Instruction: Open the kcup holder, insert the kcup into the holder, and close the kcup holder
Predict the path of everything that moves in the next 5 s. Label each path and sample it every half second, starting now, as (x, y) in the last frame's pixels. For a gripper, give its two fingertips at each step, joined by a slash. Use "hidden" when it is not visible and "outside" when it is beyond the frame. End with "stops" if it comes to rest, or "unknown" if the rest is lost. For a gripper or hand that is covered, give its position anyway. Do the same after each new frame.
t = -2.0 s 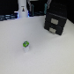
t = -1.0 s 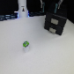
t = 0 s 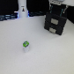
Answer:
black k-cup holder drawer with silver handle: (56, 17) (56, 17) (56, 17) (56, 18) (56, 18) (55, 19) (55, 19) (55, 20) (55, 22) (54, 24) (54, 25)
robot gripper with teal finger pads: (51, 13)/(60, 16) (51, 16)/(61, 20) (51, 20)/(60, 24) (50, 21)/(59, 25) (50, 22)/(59, 26) (50, 23)/(58, 26) (50, 24)/(57, 27) (49, 25)/(57, 28) (48, 28)/(56, 31) (47, 32)/(56, 35) (46, 32)/(56, 36)

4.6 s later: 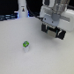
robot gripper with teal finger pads: (47, 32)/(56, 35) (46, 32)/(56, 36) (45, 32)/(56, 36) (43, 32)/(55, 36) (40, 29)/(49, 38) (36, 29)/(41, 41) (32, 31)/(35, 43) (29, 35)/(30, 47) (27, 40)/(27, 51) (26, 43)/(26, 52) (26, 44)/(26, 50)

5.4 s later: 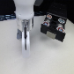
white k-cup with green lid: hidden hidden (32, 34) (36, 30) (43, 21) (50, 13) (54, 13) (55, 15) (55, 17) (55, 18) (55, 16)
robot gripper with teal finger pads: (26, 44)/(26, 48) (28, 39)/(29, 44) (30, 34)/(32, 39) (35, 26)/(38, 31) (42, 17)/(46, 21) (48, 7)/(54, 11) (52, 8)/(57, 10) (53, 10)/(58, 12) (53, 12)/(59, 14) (53, 13)/(59, 15) (54, 11)/(59, 13)

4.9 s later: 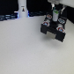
white k-cup with green lid: (56, 16) (55, 18) (55, 18) (55, 19) (54, 21) (54, 23) (54, 24) stops
robot gripper with teal finger pads: (54, 11)/(59, 13) (52, 13)/(58, 15) (53, 13)/(58, 15) (53, 14)/(58, 16) (52, 16)/(58, 18) (52, 19)/(57, 21) (51, 20)/(59, 22) (51, 17)/(61, 20) (50, 16)/(62, 19) (48, 19)/(61, 23) (47, 26)/(60, 31)

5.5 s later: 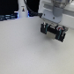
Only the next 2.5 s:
black k-cup holder drawer with silver handle: (54, 26) (54, 26) (54, 24) (55, 22) (55, 20) (56, 18)
robot gripper with teal finger pads: (46, 32)/(58, 39) (46, 34)/(58, 39) (47, 34)/(58, 37) (49, 32)/(60, 34) (52, 30)/(61, 31) (55, 28)/(63, 27)

